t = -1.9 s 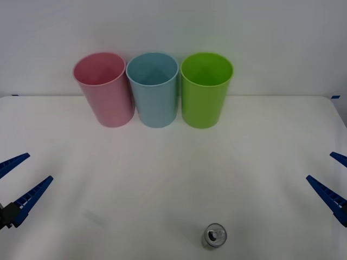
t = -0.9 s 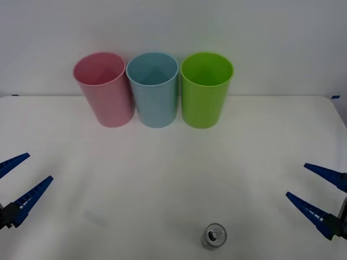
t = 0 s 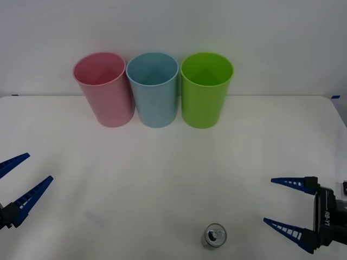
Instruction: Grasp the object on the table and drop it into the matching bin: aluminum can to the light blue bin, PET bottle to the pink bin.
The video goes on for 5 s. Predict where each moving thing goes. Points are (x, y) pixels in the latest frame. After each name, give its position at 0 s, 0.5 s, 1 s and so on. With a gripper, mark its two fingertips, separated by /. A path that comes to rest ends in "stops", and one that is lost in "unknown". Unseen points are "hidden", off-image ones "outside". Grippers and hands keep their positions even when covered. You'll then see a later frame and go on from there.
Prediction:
black aluminum soda can: (214, 237) (214, 237) (214, 237) (214, 237) (214, 237) (214, 237) (214, 237) (213, 233) (211, 218) (210, 187) (210, 148)
robot's right gripper: (266, 218)/(272, 182) (261, 243)/(260, 200) (250, 259)/(246, 214) (231, 259)/(229, 216) (213, 259)/(213, 216) (201, 258)/(204, 216) (202, 250)/(203, 221) (202, 233)/(203, 230) (200, 217)/(201, 215) (197, 184)/(198, 182) (196, 140)/(197, 138)

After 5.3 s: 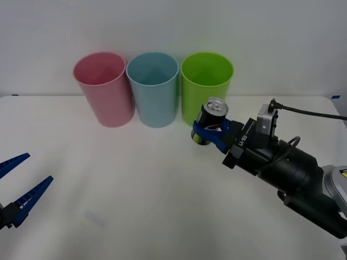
black aluminum soda can: (209, 121) (197, 81) (180, 55) (166, 43) (155, 38) (152, 54) (154, 81) hidden hidden hidden hidden
robot's right gripper: (196, 114)/(197, 113) (185, 76)/(187, 75) (171, 49)/(173, 49) (157, 36)/(159, 36) (146, 32)/(149, 32) (141, 34)/(146, 33) (129, 38)/(159, 30) (133, 44)/(165, 33) (147, 67)/(178, 51) (173, 98)/(203, 79) (203, 128)/(230, 104)

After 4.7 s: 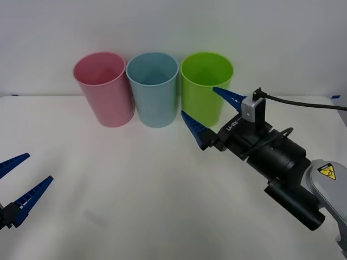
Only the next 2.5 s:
robot's right gripper: (183, 109)/(213, 88) (213, 137)/(238, 112) (243, 166)/(266, 136) (267, 193)/(285, 158) (283, 204)/(299, 171) (289, 212)/(305, 179)

